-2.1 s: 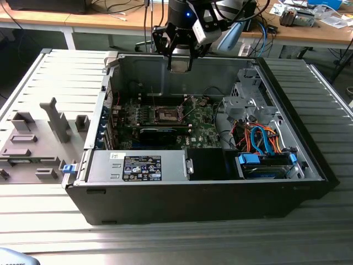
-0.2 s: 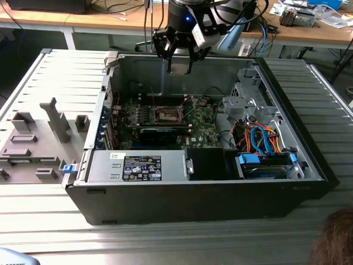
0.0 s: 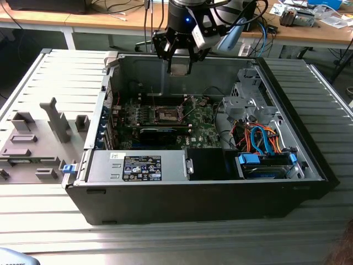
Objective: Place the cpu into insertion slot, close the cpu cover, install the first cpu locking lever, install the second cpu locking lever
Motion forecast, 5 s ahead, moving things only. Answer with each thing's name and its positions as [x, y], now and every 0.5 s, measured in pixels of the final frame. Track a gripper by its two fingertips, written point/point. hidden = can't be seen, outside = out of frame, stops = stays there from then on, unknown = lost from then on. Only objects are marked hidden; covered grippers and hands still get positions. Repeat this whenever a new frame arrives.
silver square CPU: [179, 70] [179, 70] [179, 70] [179, 71] [179, 72] [179, 73] [179, 75] stops
gripper: [187, 74]/[170, 73] [187, 75]/[170, 74] [187, 75]/[170, 75] [187, 75]/[170, 75] [187, 76]/[170, 75] [187, 79]/[170, 78] [187, 80]/[170, 79] stops

